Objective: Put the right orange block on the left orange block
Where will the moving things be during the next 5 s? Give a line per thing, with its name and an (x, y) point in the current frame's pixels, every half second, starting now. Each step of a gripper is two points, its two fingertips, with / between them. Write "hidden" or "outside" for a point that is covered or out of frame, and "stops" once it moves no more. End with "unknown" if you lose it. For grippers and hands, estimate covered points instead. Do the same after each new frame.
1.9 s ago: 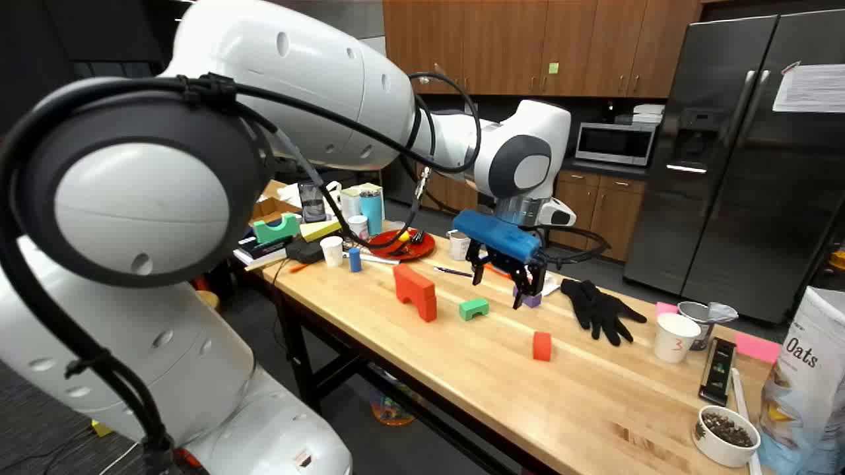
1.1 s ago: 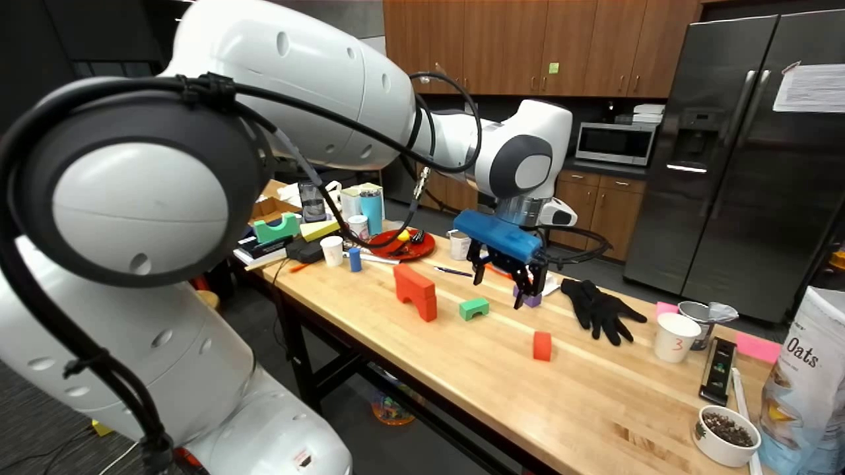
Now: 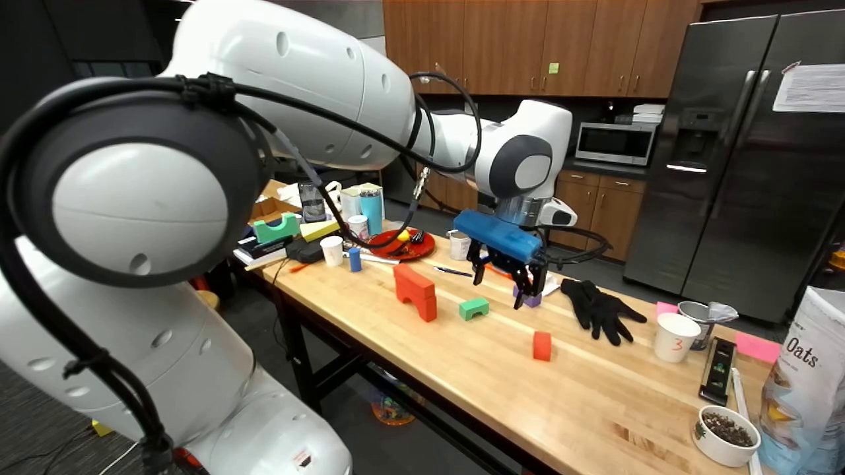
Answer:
gripper: (516, 308)/(479, 287) (567, 330)/(518, 315) (605, 319)/(553, 317) (576, 317)/(531, 313) (575, 318)/(532, 315) (577, 315)/(534, 315) (562, 325)/(521, 321) (562, 326)/(521, 321) (561, 329)/(521, 324) (562, 337)/(523, 331) (562, 341)/(524, 334)

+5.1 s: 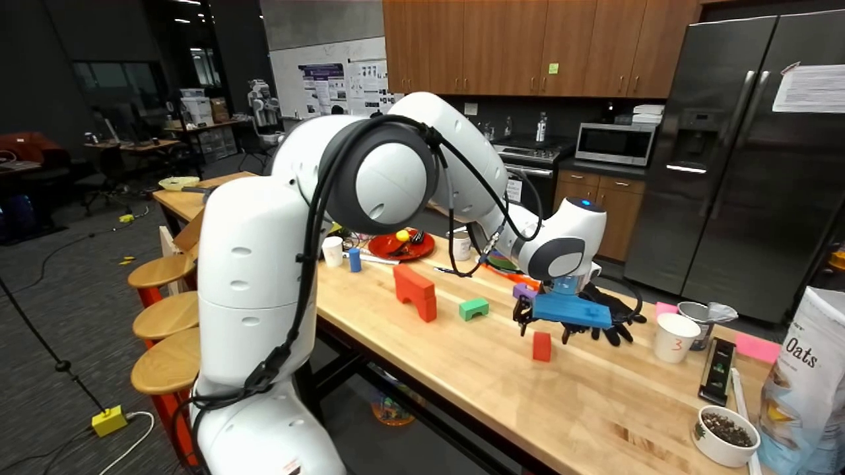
small orange block: (541, 346) (541, 346) (541, 346) (541, 346) (537, 346) (542, 342) (565, 329) (581, 293) (566, 278) (547, 269) (529, 261)
gripper: (562, 341)/(524, 335) (559, 343)/(522, 337) (557, 345)/(520, 338) (556, 347)/(519, 340) (547, 351)/(526, 346) (545, 349)/(529, 346) (573, 334)/(556, 335) (591, 296)/(573, 301) (578, 281)/(559, 287) (562, 269)/(543, 277) (540, 262)/(523, 272)

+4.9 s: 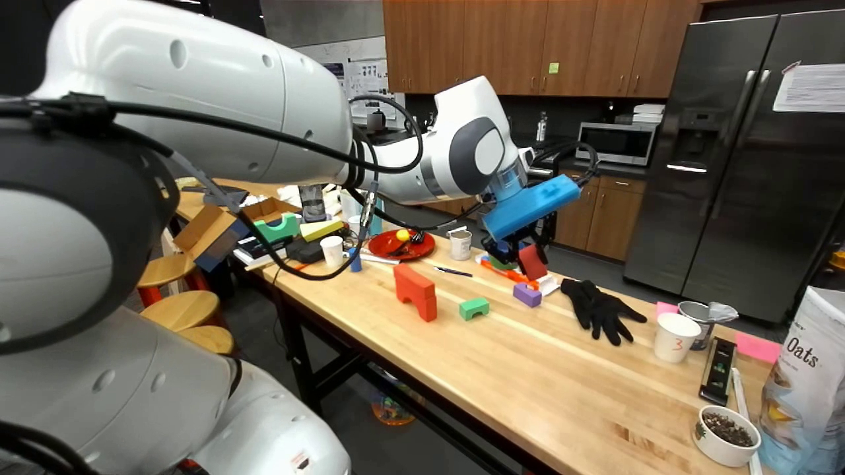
small orange block: (532, 263) (519, 258) (499, 264) (490, 259) (488, 257) (488, 257) (488, 252) (479, 223) (456, 192) (422, 202) (409, 220)
gripper: (545, 263)/(527, 273) (530, 258)/(514, 269) (509, 263)/(495, 275) (498, 259)/(483, 270) (498, 258)/(483, 269) (498, 258)/(483, 269) (498, 258)/(483, 269) (489, 216)/(477, 228) (461, 190)/(453, 201) (432, 200)/(425, 211) (415, 215)/(408, 224)

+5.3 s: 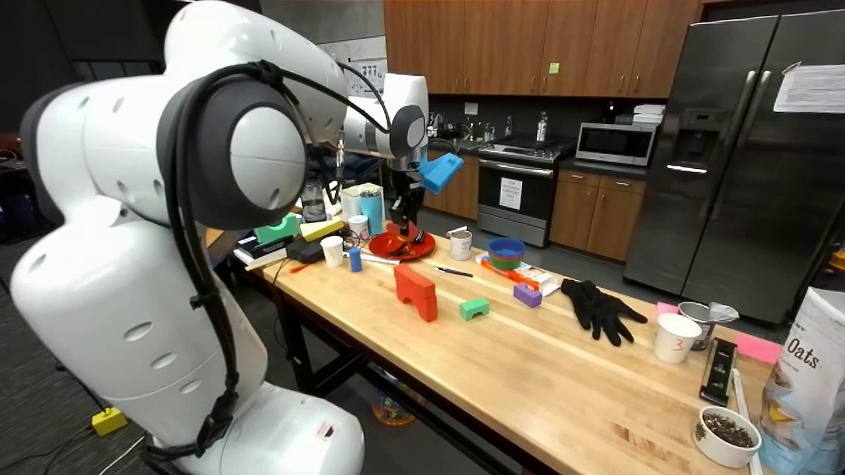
small orange block: (403, 230) (412, 233) (417, 232) (415, 237) (408, 243) (404, 248) (403, 254) (403, 261) (405, 266) (411, 266) (415, 264)
gripper: (413, 228)/(406, 236) (423, 232)/(417, 239) (428, 231)/(422, 237) (423, 234)/(418, 240) (412, 242)/(407, 247) (412, 248)/(406, 253) (415, 256)/(408, 260) (413, 263)/(406, 267) (412, 268)/(405, 271) (426, 266)/(419, 270) (427, 263)/(420, 267)

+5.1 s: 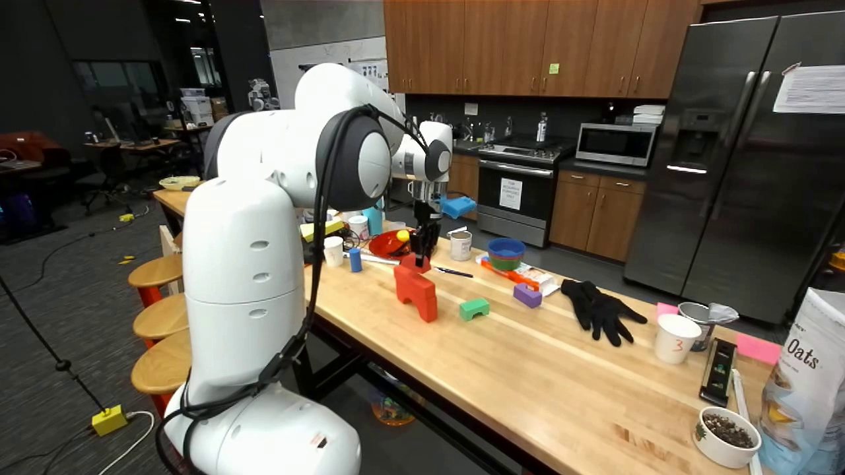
gripper: (426, 263)/(420, 267) (421, 264)/(414, 268) (419, 265)/(412, 268) (420, 266)/(413, 269) (421, 264)/(415, 267) (421, 265)/(415, 268) (423, 266)/(417, 269) (425, 265)/(419, 269) (423, 263)/(417, 266) (414, 260)/(408, 263) (410, 259)/(405, 261)

